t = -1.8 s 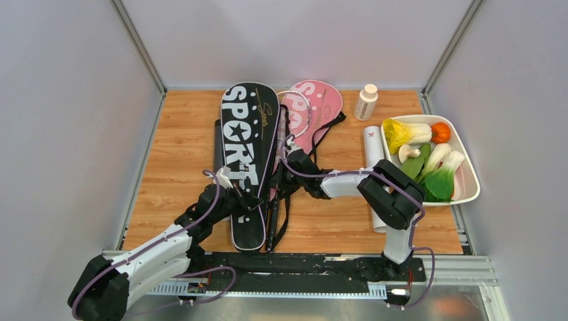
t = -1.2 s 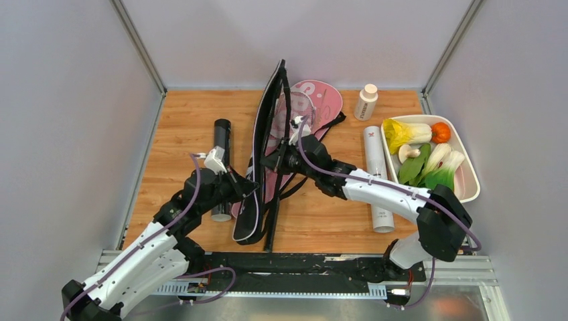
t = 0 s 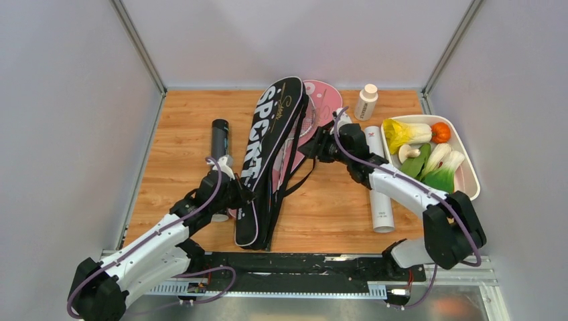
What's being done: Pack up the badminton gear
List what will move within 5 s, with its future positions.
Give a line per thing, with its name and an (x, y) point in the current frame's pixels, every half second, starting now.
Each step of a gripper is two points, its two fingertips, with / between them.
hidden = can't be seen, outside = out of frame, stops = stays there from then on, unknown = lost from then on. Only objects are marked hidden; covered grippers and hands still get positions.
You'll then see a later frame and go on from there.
white badminton racket: (287, 161) (287, 161) (287, 161) (292, 158) (304, 146) (324, 133) (328, 192) (320, 223) (316, 230) (300, 224) (281, 211)
robot's left gripper: (255, 194)/(255, 194) (258, 194)/(258, 194) (257, 194)/(257, 194) (257, 194)/(257, 194) (256, 195)/(256, 195) (258, 193)/(258, 193) (261, 192)/(261, 192) (264, 192)/(264, 192) (265, 193)/(265, 193) (267, 192)/(267, 192) (270, 195)/(270, 195)
robot's right gripper: (298, 149)/(309, 151) (305, 132)/(315, 136) (306, 127)/(312, 131) (301, 124)/(303, 125) (320, 103)/(321, 103) (341, 89)/(342, 90) (340, 131)/(340, 131) (325, 182)/(326, 182) (322, 183)/(322, 183) (312, 179)/(312, 180) (292, 157)/(293, 157)

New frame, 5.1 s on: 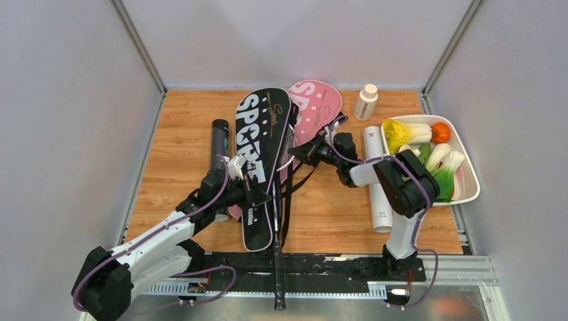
white badminton racket: (277, 204) (272, 186) (269, 173) (267, 171) (266, 170) (266, 170) (264, 169) hidden hidden hidden hidden
robot's right gripper: (289, 150)/(289, 151) (280, 132)/(280, 132) (279, 128)/(279, 128) (270, 123)/(273, 127) (287, 154)/(293, 158) (277, 201)/(282, 202) (269, 218)/(270, 218) (261, 202)/(263, 203) (254, 200)/(256, 200) (271, 189)/(286, 193) (274, 157)/(289, 160)

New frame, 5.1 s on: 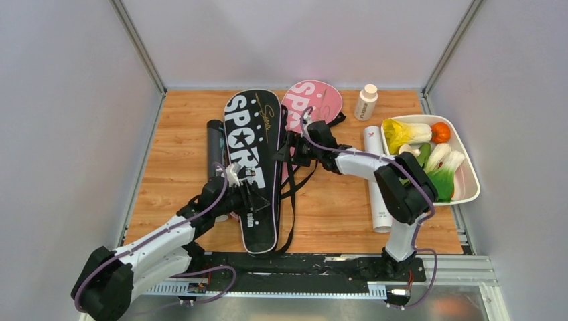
black racket bag: (254, 162) (253, 161) (253, 161) (282, 131) (285, 112) (280, 142) (276, 163) (274, 168) (273, 169) (276, 177) (278, 182)
black shuttlecock tube: (217, 170) (217, 170) (217, 170) (217, 170) (217, 170) (209, 172) (201, 173) (195, 173) (182, 175) (167, 177) (162, 177)
robot's left gripper: (262, 205)/(268, 203) (264, 205)/(270, 204) (260, 202)/(266, 201) (229, 123)/(241, 118) (197, 93)/(208, 82) (180, 110)/(188, 95) (189, 139)/(197, 124) (192, 155)/(201, 141) (192, 164)/(202, 151) (200, 163)/(200, 163) (201, 163)/(201, 163)
robot's right gripper: (274, 157)/(288, 161) (268, 161)/(280, 164) (272, 161)/(272, 161) (282, 131)/(282, 131) (300, 123)/(300, 123) (296, 152)/(296, 152) (289, 177)/(289, 177) (288, 182)/(288, 182) (287, 183)/(288, 183) (278, 193)/(285, 182) (252, 177)/(262, 160)

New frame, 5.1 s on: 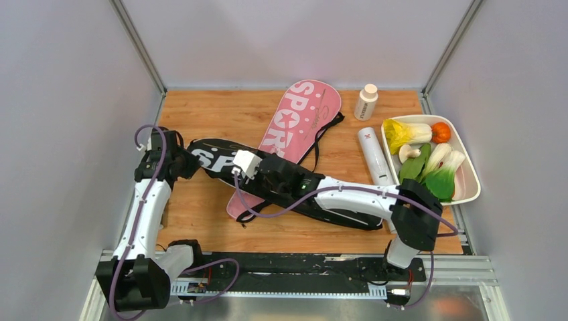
black racket bag: (279, 183) (279, 183) (280, 184) (280, 185) (280, 185) (280, 186) (281, 185) (281, 183) (281, 182) (280, 174) (274, 161)
black shuttlecock tube: (162, 177) (166, 177) (177, 176) (184, 175) (180, 175) stops
robot's left gripper: (202, 163)/(202, 163) (203, 164)/(203, 164) (203, 164)/(203, 164) (203, 167)/(203, 167) (203, 165)/(203, 165) (204, 165)/(204, 165) (206, 166)/(206, 166) (206, 166)/(206, 166) (206, 166)/(206, 166) (198, 157)/(198, 157) (186, 139)/(186, 139)
robot's right gripper: (251, 179)/(260, 162) (240, 166)/(240, 166) (232, 217)/(238, 210) (231, 193)/(234, 190) (228, 188)/(229, 187) (218, 182)/(222, 179) (211, 179)/(218, 172) (215, 170)/(215, 170) (229, 176)/(229, 176) (266, 184)/(266, 184) (336, 180)/(336, 180)

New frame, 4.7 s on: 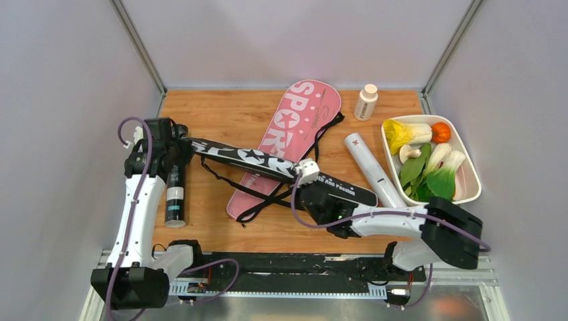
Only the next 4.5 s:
black racket bag: (280, 169) (272, 157) (270, 159) (262, 160) (263, 162) (267, 151) (274, 133) (279, 137) (284, 147) (288, 156)
robot's left gripper: (194, 148)/(194, 148) (180, 135)/(180, 135) (173, 136)/(173, 136) (171, 129)/(171, 129) (179, 136)/(179, 136) (185, 125)/(197, 105) (185, 103)/(198, 90) (210, 138)/(222, 124) (220, 147)/(236, 139) (226, 143)/(243, 144)
robot's right gripper: (291, 185)/(291, 185) (362, 181)/(362, 181) (360, 185)/(362, 186) (297, 157)/(321, 144) (257, 176)/(268, 158) (257, 157)/(258, 156) (276, 129)/(278, 129) (280, 129)/(281, 129) (295, 129)/(312, 140) (312, 132)/(336, 137)

